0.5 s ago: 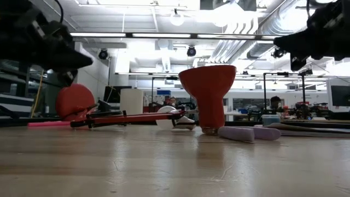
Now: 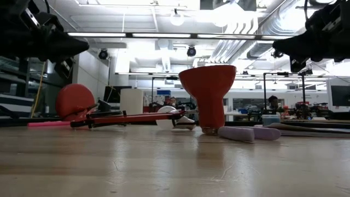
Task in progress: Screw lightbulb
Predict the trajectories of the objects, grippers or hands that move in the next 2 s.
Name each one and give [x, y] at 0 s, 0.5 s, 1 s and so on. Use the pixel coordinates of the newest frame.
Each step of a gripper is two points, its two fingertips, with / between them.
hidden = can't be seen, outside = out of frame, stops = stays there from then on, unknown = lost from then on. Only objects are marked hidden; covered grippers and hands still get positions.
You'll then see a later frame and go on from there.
robot's right gripper: [273, 45]/[273, 45] [273, 52]/[273, 52] stops

